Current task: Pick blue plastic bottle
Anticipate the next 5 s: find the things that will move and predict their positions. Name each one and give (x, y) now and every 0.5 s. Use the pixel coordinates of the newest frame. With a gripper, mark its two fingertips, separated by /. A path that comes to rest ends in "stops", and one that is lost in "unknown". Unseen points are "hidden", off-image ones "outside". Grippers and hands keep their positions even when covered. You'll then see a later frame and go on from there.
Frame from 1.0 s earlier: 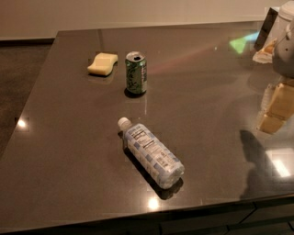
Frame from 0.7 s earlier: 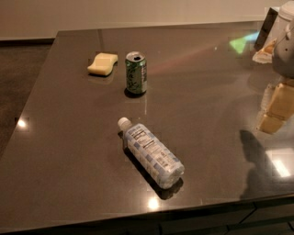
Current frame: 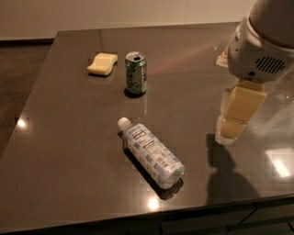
blue-labeled plastic bottle: (153, 154) (153, 154) (153, 154) (153, 154) (153, 154) (153, 152) (154, 148) (153, 142) (156, 128) (157, 108) (155, 88)
robot gripper: (224, 142)/(221, 123) (193, 152)/(197, 129) (162, 163)/(173, 135) (139, 171)/(156, 139) (133, 172)/(154, 138) (132, 169)/(152, 138) (141, 158)/(153, 141) (141, 151)/(152, 135) (148, 137)/(157, 123) (151, 119)/(158, 106) (151, 100)/(158, 89)

